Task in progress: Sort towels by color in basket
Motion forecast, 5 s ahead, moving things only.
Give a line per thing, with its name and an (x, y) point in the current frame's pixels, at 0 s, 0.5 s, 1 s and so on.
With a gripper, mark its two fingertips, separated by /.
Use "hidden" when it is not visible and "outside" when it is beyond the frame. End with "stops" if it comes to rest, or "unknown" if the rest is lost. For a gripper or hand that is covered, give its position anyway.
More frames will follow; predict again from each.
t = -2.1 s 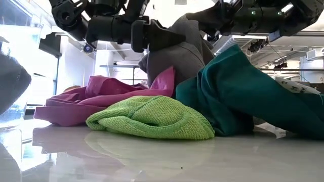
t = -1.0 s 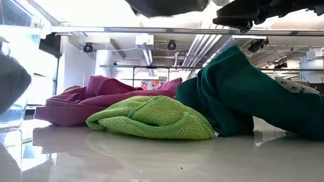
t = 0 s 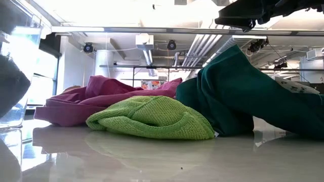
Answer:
gray towel: (8, 15) (8, 21) (9, 41) (8, 25) (5, 42) (8, 62) (8, 57) stops
clear plastic bin: (17, 63) (17, 63) (17, 63) (17, 63) (20, 63) (24, 64) stops
charcoal towel: (11, 85) (11, 97) (11, 101) (11, 101) (13, 102) (18, 104) stops
robot's left gripper: outside outside outside outside outside outside outside outside outside (145, 24)/(152, 20) (114, 42)/(119, 39)
robot's right gripper: (219, 14)/(215, 21) (219, 14)/(215, 21) (219, 15)/(216, 21) (219, 15)/(216, 21) (219, 15)/(215, 21) (216, 18)/(213, 24) (216, 18)/(214, 24) (216, 17)/(213, 24) (215, 10)/(210, 18) (180, 38)/(177, 47) (137, 98)/(139, 98)

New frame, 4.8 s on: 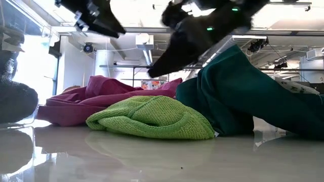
gray towel: (8, 57) (8, 57) (8, 57) (8, 57) (8, 57) (8, 57) (8, 57) (8, 57) (7, 61) stops
magenta towel: (106, 101) (96, 102) (159, 68) (173, 59) (180, 49) (179, 42) (144, 26) (72, 4) (27, 14) (10, 23) (8, 15)
robot's left gripper: (120, 36)/(126, 33) (114, 48)/(120, 46) (111, 40)/(116, 39) (130, 22)/(134, 22) (178, 15)/(184, 19) (191, 25)/(198, 26) (182, 19)/(183, 19) outside outside outside outside
robot's right gripper: (149, 73)/(150, 76) (136, 112)/(137, 112) (184, 47)/(184, 47) (205, 25)/(205, 25) (191, 31)/(191, 32) (187, 4)/(186, 5) outside outside outside outside outside

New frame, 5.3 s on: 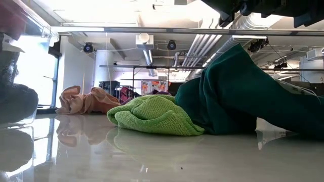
magenta towel: (10, 21) (11, 27) (11, 33) (14, 40) stops
dark purple towel: (153, 103) (153, 103) (153, 103) (153, 103) (153, 103) (153, 103) (153, 103) (153, 103) (153, 103) (147, 103) (141, 103)
robot's left gripper: outside outside outside outside outside outside (135, 4)/(135, 1) (145, 27)/(146, 25) (135, 22)/(136, 21) (122, 28)/(123, 28) (123, 35)/(123, 35)
robot's right gripper: outside outside outside outside outside (198, 18)/(197, 25) (188, 60)/(192, 64) (161, 79)/(166, 80) (156, 91)/(160, 91) (157, 105)/(160, 105) (162, 120)/(162, 120)

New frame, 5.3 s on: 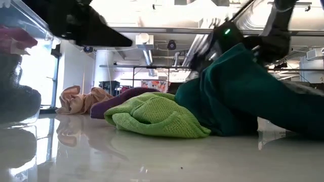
gray towel: (9, 67) (16, 65) (22, 62) (28, 60) (28, 60) (28, 60) (28, 60) (28, 64) (27, 81) (23, 80) (19, 74)
magenta towel: (14, 40) (25, 39) (36, 38) (45, 37) (45, 37) (45, 37) (45, 37) (46, 43) (44, 62) (36, 63) (26, 59)
dark purple towel: (137, 103) (144, 97) (150, 91) (155, 86) (157, 83) (142, 49) hidden (28, 23) (22, 27) (23, 24) (26, 20)
clear plastic bin: (24, 64) (31, 65) (37, 67) (42, 68) (42, 68) (42, 68) (42, 68) (42, 68) (41, 68) (37, 67) (33, 66)
charcoal towel: (19, 104) (28, 105) (37, 105) (45, 106) (45, 106) (45, 106) (45, 106) (45, 106) (43, 108) (38, 107) (31, 105)
robot's left gripper: (133, 42)/(132, 42) (160, 48)/(162, 50) (151, 13)/(154, 13) (166, 40)/(166, 45) (168, 82)/(167, 93) (159, 56)/(159, 58) outside outside outside outside outside
robot's right gripper: (175, 110)/(175, 110) (171, 89)/(171, 90) (170, 85)/(170, 86) (168, 76)/(168, 77) (167, 67)/(167, 67) (174, 54)/(172, 60) (186, 35)/(183, 41) (185, 38)/(183, 44) stops

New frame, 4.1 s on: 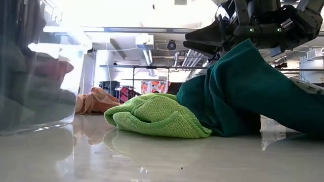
gray towel: (26, 85) (22, 79) (19, 74) (19, 74) (19, 74) (17, 75) (15, 75) (13, 76) (12, 76) stops
magenta towel: (44, 67) (34, 62) (26, 59) (26, 58) (26, 58) (24, 57) (22, 57) (20, 57) (18, 57) stops
dark purple towel: (20, 28) (24, 24) (27, 21) (30, 23) (33, 25) (29, 23) (25, 21) (22, 20) (21, 21) (20, 21) (22, 23)
dark teal towel: (250, 96) (250, 96) (250, 96) (250, 96) (250, 96) (250, 96) (250, 96) (250, 96) (250, 96) (250, 98) (248, 105)
clear plastic bin: (40, 68) (37, 67) (33, 66) (33, 66) (33, 66) (32, 66) (30, 66) (28, 66) (27, 65) stops
charcoal towel: (43, 108) (37, 107) (31, 105) (31, 105) (31, 105) (29, 105) (27, 105) (24, 105) (22, 104) stops
robot's right gripper: (185, 38)/(183, 44) (185, 37)/(183, 44) (185, 39)/(183, 45) (185, 41)/(184, 47) (184, 43)/(183, 49) (184, 44)/(183, 50) (185, 46)/(184, 52) (185, 47)/(184, 53) (185, 49)/(184, 55) (189, 48)/(187, 54) (271, 45)/(252, 54)

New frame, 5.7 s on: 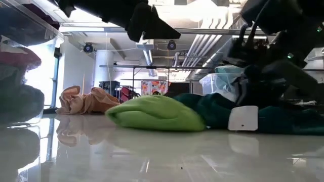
gray towel: (10, 76) (10, 76) (10, 76) (10, 76) (10, 76) (10, 76) (10, 80) (8, 99) (5, 109) stops
magenta towel: (18, 57) (18, 57) (18, 57) (18, 57) (18, 57) (18, 57) (17, 61) (16, 80) (14, 87) stops
dark purple towel: (25, 24) (25, 24) (25, 24) (25, 24) (25, 24) (25, 24) (24, 31) (21, 60) stops
dark teal towel: (246, 115) (235, 79) (219, 55) (203, 50) (201, 47) hidden hidden (12, 22) (15, 26) (17, 27) (18, 28)
lime green towel: (155, 114) (176, 114) (188, 113) stops
robot's left gripper: (178, 33)/(179, 34) (191, 29)/(193, 35) (210, 26)/(214, 39) (198, 33)/(205, 41) (194, 37)/(197, 42) outside outside (2, 65)/outside (19, 30)/(9, 13) outside outside
robot's right gripper: (235, 133)/(234, 133) (230, 70)/(230, 71) (195, 44)/(195, 45) (185, 31)/(185, 32) (204, 20)/(203, 27) (224, 13)/(222, 18) (213, 31)/(211, 34) (213, 29)/(210, 32) (213, 28)/(210, 32) (211, 42)/(201, 53) (186, 109)/(179, 110)

